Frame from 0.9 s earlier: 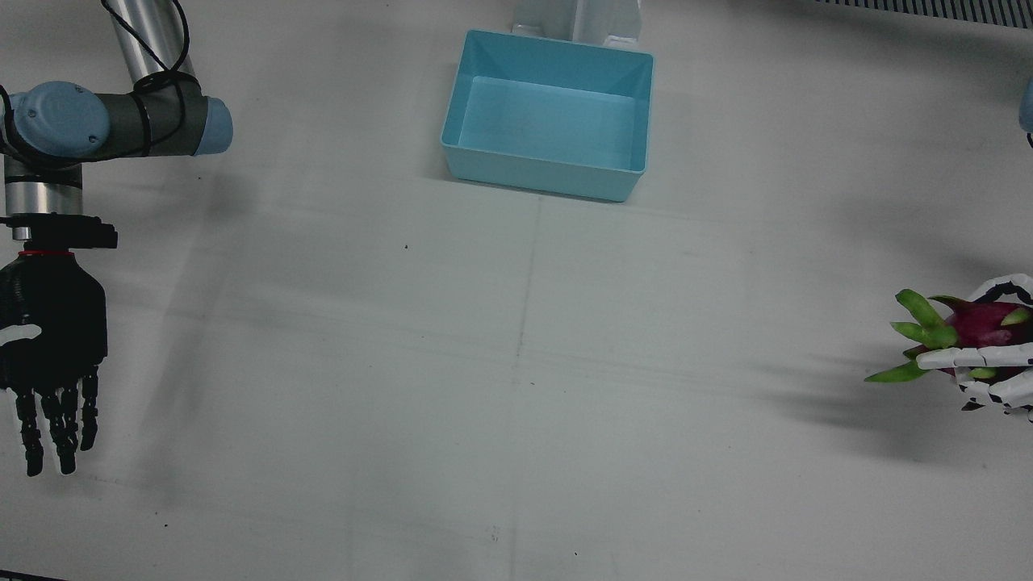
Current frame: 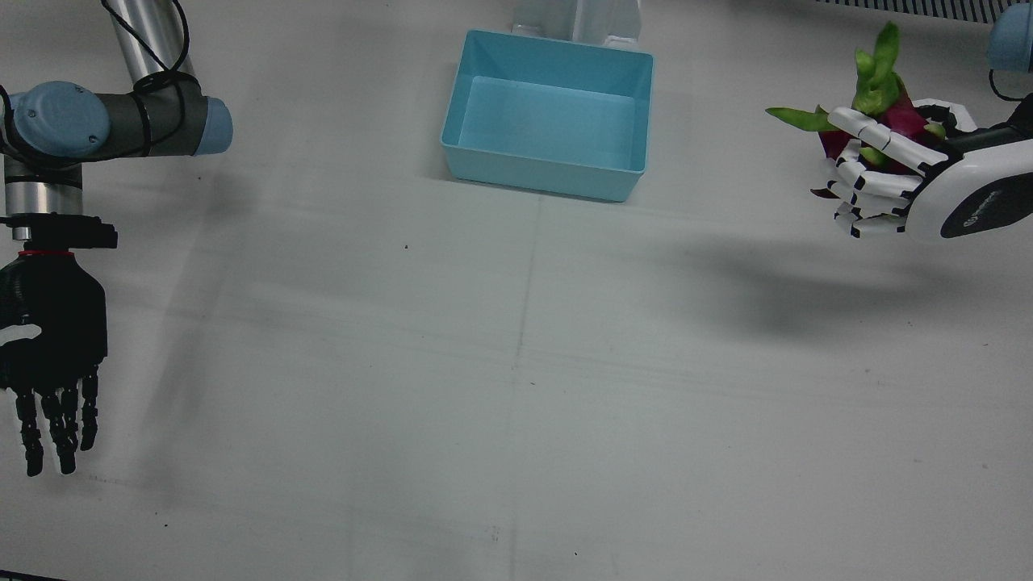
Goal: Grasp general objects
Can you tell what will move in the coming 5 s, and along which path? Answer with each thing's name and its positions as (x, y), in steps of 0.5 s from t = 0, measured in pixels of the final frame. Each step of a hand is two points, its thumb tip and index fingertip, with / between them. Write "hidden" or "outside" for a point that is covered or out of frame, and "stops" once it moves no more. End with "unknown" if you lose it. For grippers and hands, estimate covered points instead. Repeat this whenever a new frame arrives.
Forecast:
pink dragon fruit with green leaves: (875, 127) (820, 73) (782, 30) (770, 20) (761, 16) (746, 3) hidden hidden hidden hidden hidden
right robot hand: (912, 108)/(833, 116) (856, 61)/(775, 57) (819, 21)/(739, 10) (805, 12)/(727, 0) (794, 9)/(720, 0) (771, 0)/(707, 0) (761, 0)/(696, 0) (751, 0)/(685, 0) (740, 0)/(674, 0) (728, 0)/(662, 0) (717, 0)/(651, 0)

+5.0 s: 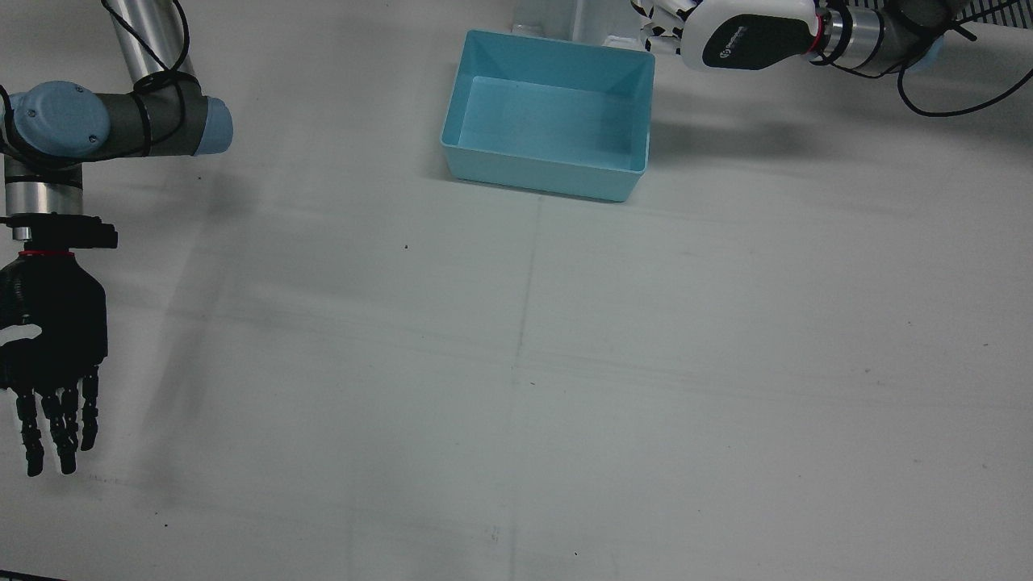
pink dragon fruit with green leaves: hidden hidden hidden hidden hidden hidden (665, 34) (647, 50) (631, 50) (616, 40) (601, 29)
right robot hand: (717, 0)/(650, 0) (704, 0)/(639, 0) (695, 0)/(631, 0) (688, 0)/(625, 0) (681, 0)/(620, 0) (692, 7)/(635, 0) (692, 17)/(637, 8) (673, 31)/(618, 27) (658, 32)/(599, 35) (646, 23)/(581, 34) (635, 15)/(562, 32)

